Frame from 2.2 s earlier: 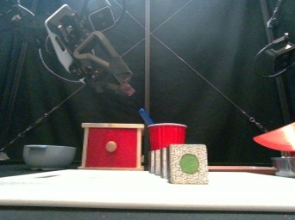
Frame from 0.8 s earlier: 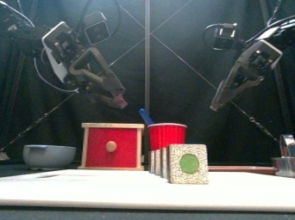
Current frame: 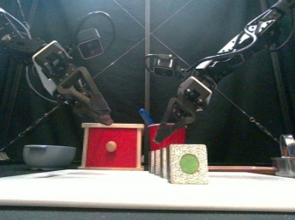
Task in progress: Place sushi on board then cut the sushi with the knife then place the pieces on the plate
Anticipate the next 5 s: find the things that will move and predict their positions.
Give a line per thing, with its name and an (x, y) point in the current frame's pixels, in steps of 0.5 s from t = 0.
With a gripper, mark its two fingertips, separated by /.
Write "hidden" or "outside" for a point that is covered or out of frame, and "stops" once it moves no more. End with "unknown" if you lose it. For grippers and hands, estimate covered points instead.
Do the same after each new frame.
toy sushi slice with red centre: (161, 162) (164, 161) (166, 161) hidden hidden (210, 150) (216, 163) stops
robot's left gripper: (107, 114)/(100, 100) (106, 114)/(99, 101) (105, 115)/(98, 102) (104, 117)/(97, 104) (103, 117)/(96, 104) (104, 117)/(97, 105) (105, 119)/(100, 107) (105, 119)/(100, 107) (105, 119)/(100, 107) (104, 120)/(99, 109) (101, 123)/(95, 112)
robot's right gripper: (161, 128)/(160, 132) (160, 139)/(158, 141) (162, 143)/(161, 145) (169, 150)/(167, 151) (181, 144)/(180, 145) (216, 134)/(215, 135) (212, 160)/(217, 159) (199, 123)/(198, 127) (189, 114)/(183, 120) (180, 124)/(174, 129) (176, 131)/(171, 134)

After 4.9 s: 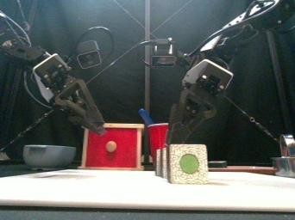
toy sushi slice with green centre: (169, 163) (169, 163) (169, 163) hidden (215, 147) (227, 157) (226, 161) stops
toy sushi slice with red centre: (177, 163) (175, 163) (172, 163) (172, 163) (172, 163) (172, 163) (172, 163) (172, 163) (172, 163) (172, 163) (182, 157)
robot's left gripper: (101, 123)/(95, 112) (100, 124)/(95, 113) (100, 124)/(94, 113) (100, 124)/(94, 113) (101, 125)/(96, 114) (98, 129)/(93, 120) (98, 129)/(93, 120) (98, 129)/(93, 120) (98, 129)/(93, 120) (98, 129)/(93, 121) (96, 131)/(90, 123)
robot's right gripper: (176, 130)/(171, 134) (175, 135)/(170, 138) (173, 145)/(168, 145) (187, 141)/(185, 141) (219, 138)/(220, 137) (223, 154)/(228, 153) (212, 132)/(214, 133) (193, 103)/(186, 110) (182, 114)/(175, 122) (181, 129)/(175, 135) (175, 143)/(171, 144)

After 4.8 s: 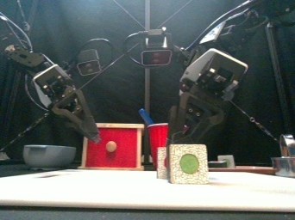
toy sushi slice with red centre: (172, 163) (195, 149) (233, 150) (235, 155) (237, 159) (238, 162) stops
toy sushi slice with green centre: (188, 164) (188, 164) (188, 164) (188, 164) (188, 164) (188, 164) (188, 164) (194, 153) (211, 133) (235, 146) (247, 153)
robot's left gripper: (97, 130)/(91, 122) (94, 132)/(88, 124) (95, 132)/(89, 124) (95, 132)/(89, 124) (95, 132)/(89, 123) (95, 132)/(89, 124) (95, 132)/(89, 124) (95, 131)/(88, 123) (90, 132)/(82, 124) (91, 126)/(83, 117) (92, 125)/(84, 117)
robot's right gripper: (176, 139)/(170, 142) (195, 133)/(193, 136) (230, 140)/(232, 141) (234, 153)/(238, 153) (208, 102)/(202, 110) (207, 92)/(189, 106) (192, 132)/(176, 137) (189, 145)/(181, 147) (207, 128)/(208, 130) (231, 144)/(235, 143) (241, 151)/(246, 149)

